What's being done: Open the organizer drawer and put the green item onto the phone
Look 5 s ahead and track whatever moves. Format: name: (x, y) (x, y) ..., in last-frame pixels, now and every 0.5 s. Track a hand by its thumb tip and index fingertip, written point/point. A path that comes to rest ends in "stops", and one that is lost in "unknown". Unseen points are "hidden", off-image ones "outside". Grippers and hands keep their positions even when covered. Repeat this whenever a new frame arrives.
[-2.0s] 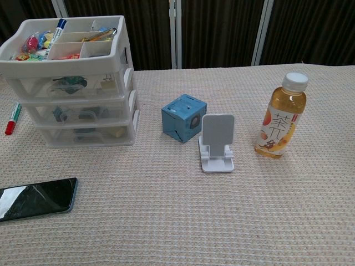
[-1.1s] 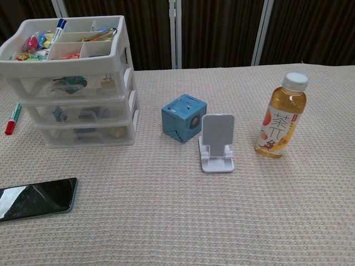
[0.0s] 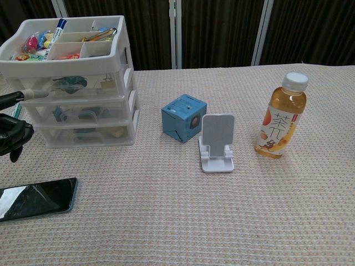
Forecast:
clear plastic drawer: (70, 82) (70, 82) (72, 81) (71, 81) (73, 80) (71, 85) (71, 86) (71, 86) (71, 88) (72, 91) (69, 100)
green circuit board module: (71, 84) (71, 84) (74, 83) (73, 83) (75, 83) (75, 88) (75, 89) (75, 89) (75, 90) (75, 93) (74, 102)
left robot hand: (13, 161)/(48, 94) (39, 156)/(66, 94) (54, 157)/(79, 98) (60, 153)/(85, 93) (65, 155)/(89, 93) (58, 162)/(92, 101) (32, 158)/(71, 92) (2, 142)/(39, 79) (0, 139)/(27, 82) (0, 144)/(39, 103) (0, 145)/(33, 109)

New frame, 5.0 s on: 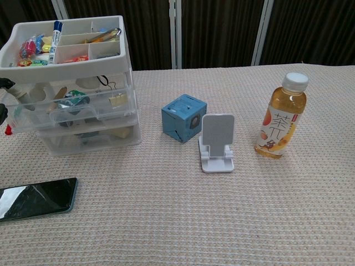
clear plastic drawer: (69, 100) (67, 109) (64, 112) (63, 114) stops
green circuit board module: (74, 102) (71, 112) (68, 115) (67, 117) stops
left robot hand: (0, 145)/(33, 109) (0, 152)/(26, 120) (0, 152)/(19, 121) (0, 141)/(23, 108) (0, 114)/(15, 79) (2, 83)/(18, 44) (17, 94)/(41, 64) (38, 107)/(63, 81) (39, 119)/(72, 95) (45, 126)/(79, 104) (47, 128)/(83, 105)

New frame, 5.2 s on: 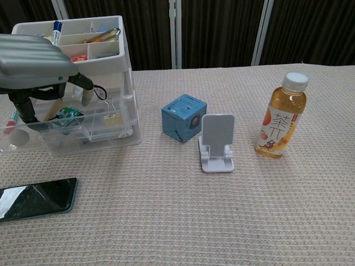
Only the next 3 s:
green circuit board module: (68, 119) (65, 117) (50, 95) hidden hidden (1, 170) (14, 179)
left robot hand: (48, 129)/(84, 105) (47, 127)/(77, 110) (34, 106)/(64, 84) outside outside (0, 186)/(1, 161) (0, 186)/(7, 159)

